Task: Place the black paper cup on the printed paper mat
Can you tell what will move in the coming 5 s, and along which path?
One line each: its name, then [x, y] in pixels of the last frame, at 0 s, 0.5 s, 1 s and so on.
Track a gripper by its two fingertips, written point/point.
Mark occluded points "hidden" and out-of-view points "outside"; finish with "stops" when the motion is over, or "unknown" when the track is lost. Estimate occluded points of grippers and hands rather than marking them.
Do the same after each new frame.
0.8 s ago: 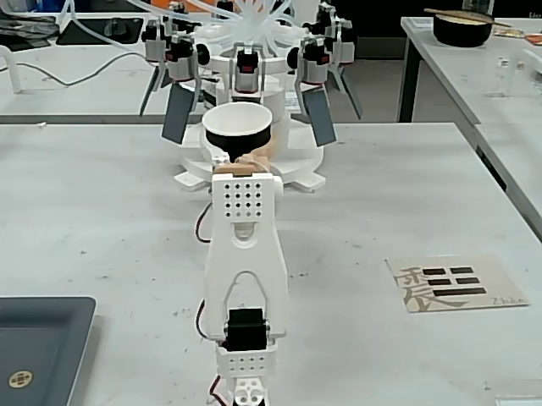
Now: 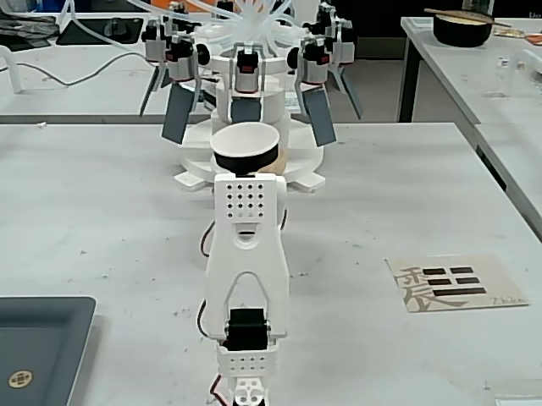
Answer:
black paper cup: [246, 168] [247, 175] [249, 181] [255, 187] [283, 195] [339, 205] [394, 213] [435, 217] [446, 225] [450, 232] [453, 240]
gripper: [255, 160]/[250, 160] [255, 149]/[250, 149] [257, 161]/[251, 161] [264, 182]/[258, 182] [292, 185]/[286, 184] [352, 201]/[346, 199] [399, 206]/[394, 204] [443, 211]/[438, 208] [459, 216]/[453, 213] [461, 226]/[456, 224] [462, 233]/[456, 230]

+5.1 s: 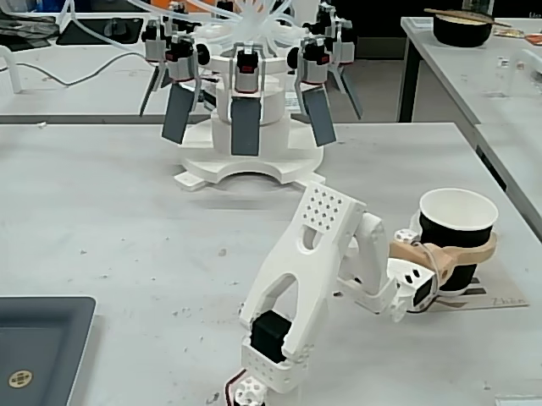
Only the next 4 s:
gripper: [462, 233]/[453, 228] [478, 251]/[435, 225] [469, 236]/[406, 199] [454, 221]/[396, 187] [408, 203]/[370, 186] [334, 175]/[305, 169] [281, 168]/[254, 166] [276, 146]/[251, 145] [262, 140]/[242, 139]

